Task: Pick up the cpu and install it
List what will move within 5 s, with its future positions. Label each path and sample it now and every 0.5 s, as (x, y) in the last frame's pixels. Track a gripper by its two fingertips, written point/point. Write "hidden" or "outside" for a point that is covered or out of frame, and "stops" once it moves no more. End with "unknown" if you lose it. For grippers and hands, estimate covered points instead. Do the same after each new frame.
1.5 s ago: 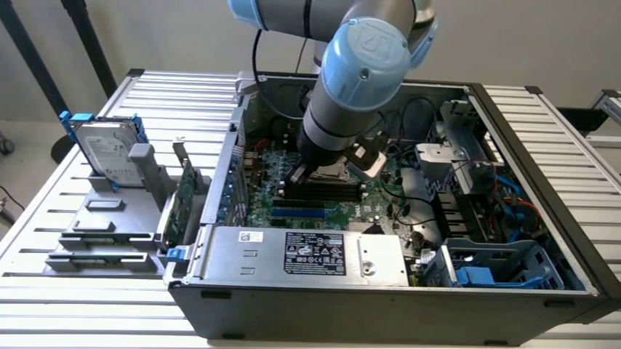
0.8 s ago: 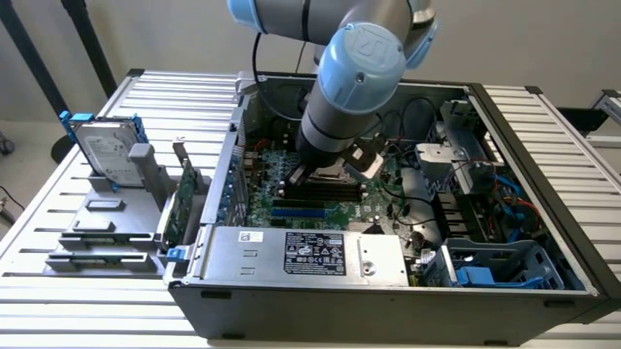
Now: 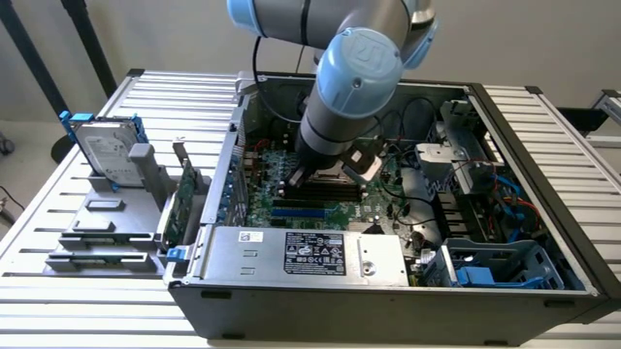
gripper: (306, 178)/(306, 177) (306, 178)/(306, 178) (305, 179)/(306, 179) (305, 179)/(305, 179) (305, 179)/(305, 179) (305, 179)/(305, 179) (305, 176)/(305, 176) (304, 173)/(304, 173) (302, 171)/(302, 171) (299, 169)/(299, 169) (292, 167)/(293, 167)

